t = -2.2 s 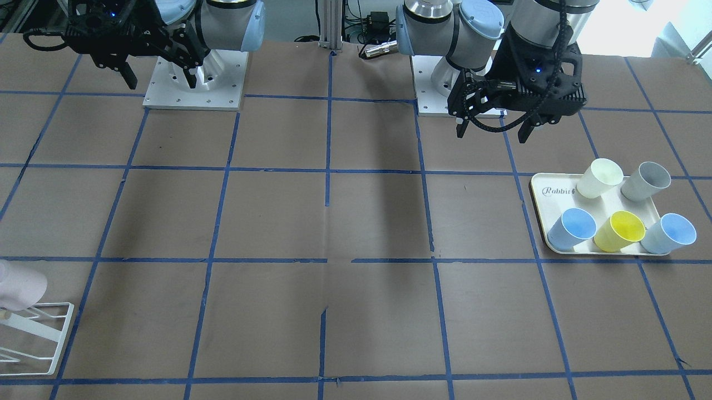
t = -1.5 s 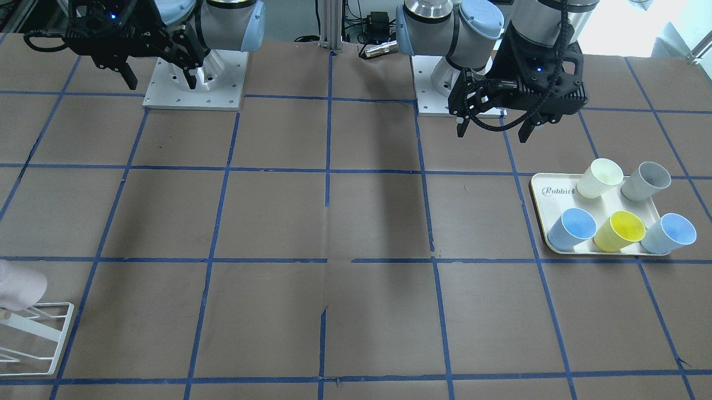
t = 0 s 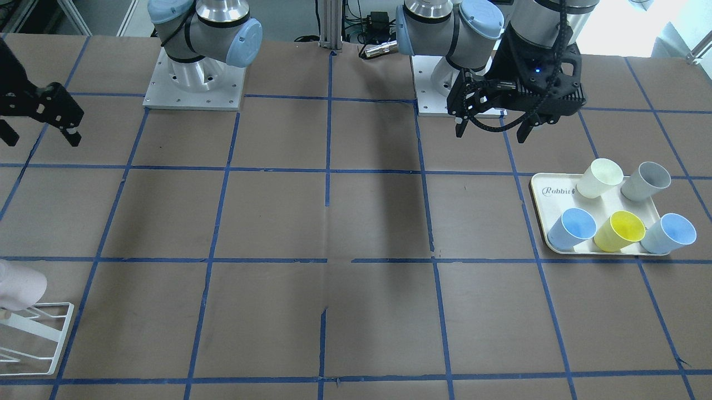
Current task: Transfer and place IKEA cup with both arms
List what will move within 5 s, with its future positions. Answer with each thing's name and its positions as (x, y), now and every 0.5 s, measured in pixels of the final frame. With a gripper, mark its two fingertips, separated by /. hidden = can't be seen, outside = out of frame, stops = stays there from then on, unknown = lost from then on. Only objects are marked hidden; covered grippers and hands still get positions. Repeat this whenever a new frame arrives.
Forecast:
robot's right gripper: (79, 147)/(23, 147) (40, 180)/outside (20, 217)/outside (20, 243)/outside (28, 252)/outside (31, 260)/outside (32, 268)/outside (33, 269)/outside (35, 272)/outside (38, 275)/outside (35, 275)/outside

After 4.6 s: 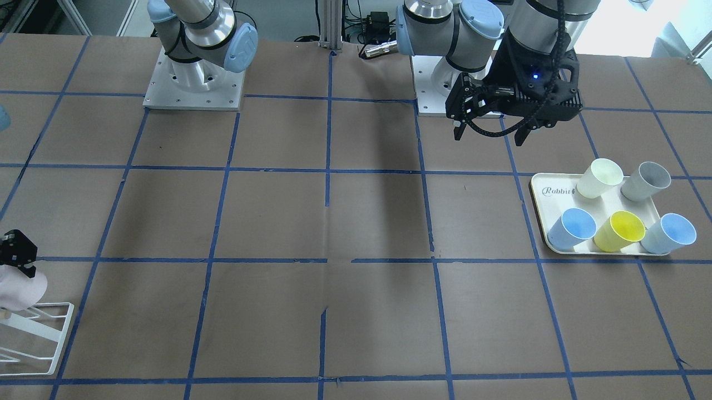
pale pink cup: (17, 286) (17, 286) (16, 286) (10, 282) (5, 274) (40, 241) (75, 208) (152, 174) (263, 137) (317, 118) (330, 110)
robot's left gripper: (514, 142)/(459, 137) (515, 142)/(460, 137) (515, 143)/(460, 138) (515, 143)/(460, 138) (515, 142)/(460, 138) (515, 142)/(460, 137) (504, 136)/(451, 128) (489, 139)/(450, 123) (444, 145)/(428, 124) (409, 135)/(411, 109) (396, 132)/(398, 100)
robot's right gripper: (37, 275)/outside (35, 275)/outside (31, 276)/outside (16, 275)/outside outside outside (54, 203)/(9, 209) (193, 166)/(157, 170) (288, 129)/(259, 138) (329, 94)/(311, 111) (332, 84)/(327, 100)

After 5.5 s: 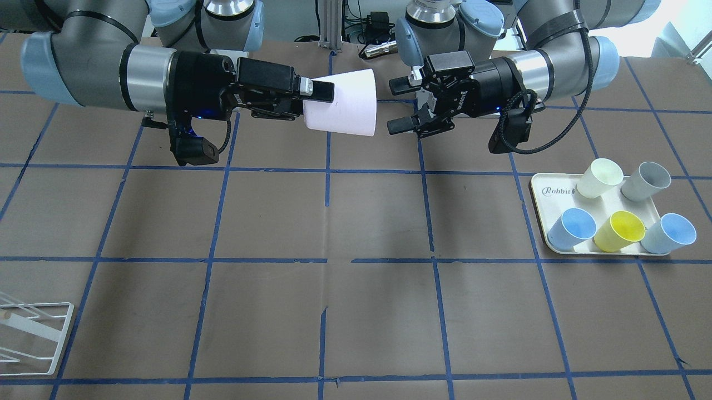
pale pink cup: (342, 102) (349, 102) (355, 102) (358, 102) (358, 104) (358, 106) (360, 110) (363, 120) (367, 129) (407, 145) (474, 165)
robot's left gripper: (387, 128)/(389, 91) (390, 135)/(395, 98) (374, 131)/(376, 94) (370, 130)/(371, 103) (370, 132)/(371, 109) (367, 126)/(367, 116) (367, 121)/(367, 120) (367, 120)/(367, 118) (375, 129)/(375, 128) (419, 161)/(418, 161) (490, 167)/(489, 167)
robot's right gripper: (333, 93)/(330, 107) (338, 99)/(334, 111) (349, 95)/(344, 107) (350, 96)/(344, 107) (350, 98)/(344, 108) (350, 102)/(344, 111) (349, 103)/(344, 111) (341, 105)/(335, 113) (279, 136)/(287, 138) (241, 159)/(243, 157) (216, 149)/(192, 142)

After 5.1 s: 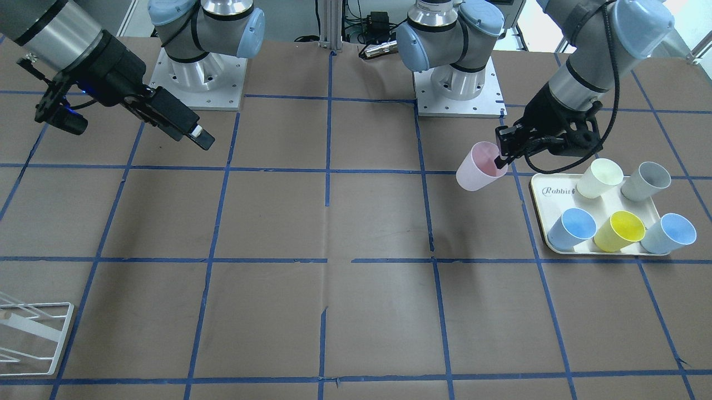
pale pink cup: (481, 167) (511, 164) (542, 162) (560, 164) (564, 170) (563, 170) (559, 170) (556, 171) stops
robot's left gripper: (498, 166)/(496, 166) (553, 156)/(552, 155) (572, 156)/(571, 156) (580, 165)/(578, 165) (583, 171)/(582, 171) (581, 171)/(580, 171) (576, 171)/(575, 171) (571, 171)/(570, 171) (567, 171)/(566, 171) (577, 172)/(564, 169) (611, 164)/(577, 158)
robot's right gripper: (213, 147)/(187, 140) (203, 129)/(160, 114) (204, 124)/(154, 113) (189, 126)/(138, 116) (194, 121)/(144, 113) stops

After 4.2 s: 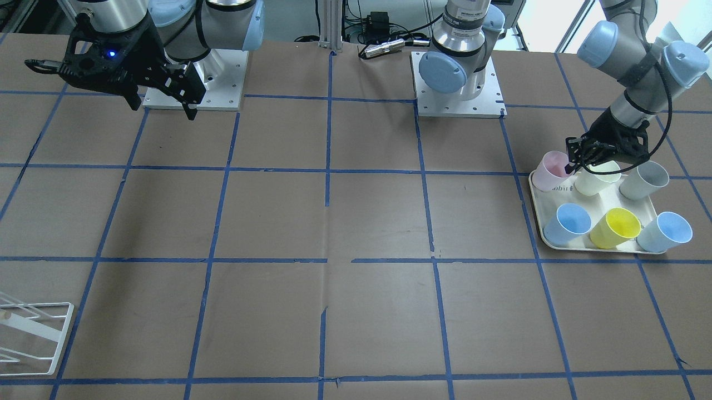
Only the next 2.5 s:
robot's left gripper: (568, 172)/(567, 171) (589, 170)/(567, 167) (614, 156)/(577, 150) (602, 143)/(558, 139) (549, 122)/(500, 122) (548, 125)/(495, 127)

